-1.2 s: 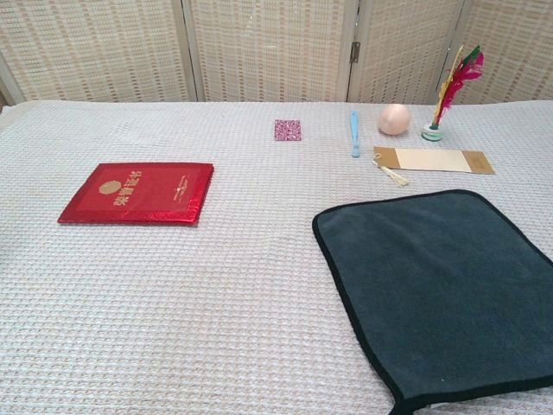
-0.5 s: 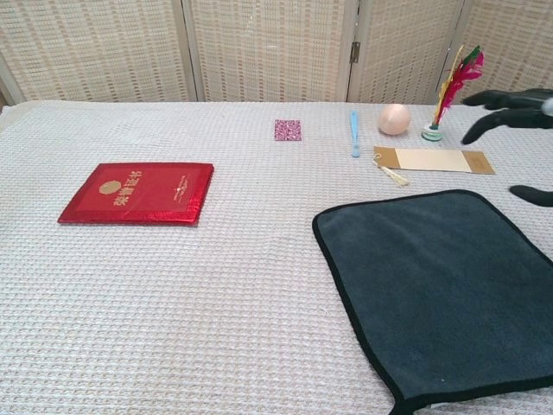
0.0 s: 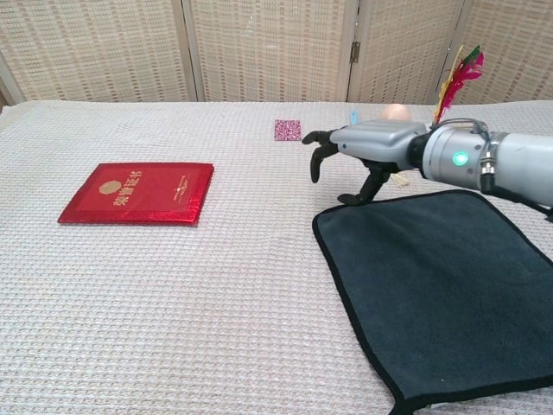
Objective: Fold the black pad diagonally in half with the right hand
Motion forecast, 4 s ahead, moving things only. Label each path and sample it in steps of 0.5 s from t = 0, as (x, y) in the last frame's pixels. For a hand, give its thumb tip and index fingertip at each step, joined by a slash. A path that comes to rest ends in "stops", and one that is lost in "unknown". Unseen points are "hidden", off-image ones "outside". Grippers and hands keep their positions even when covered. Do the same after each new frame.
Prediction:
black and yellow cloth pad: (458, 289) (458, 289) (458, 289) (458, 289) (462, 291) (473, 299) (486, 310) (497, 316) (509, 318)
right robot hand: (338, 199)/(314, 182) (324, 214)/(304, 200) (326, 220)/(313, 211) (331, 221)/(326, 214) (368, 230)/(364, 223) (463, 262)/(457, 255) (539, 300)/(535, 293) (551, 325)/(551, 316) (551, 328)/(551, 317)

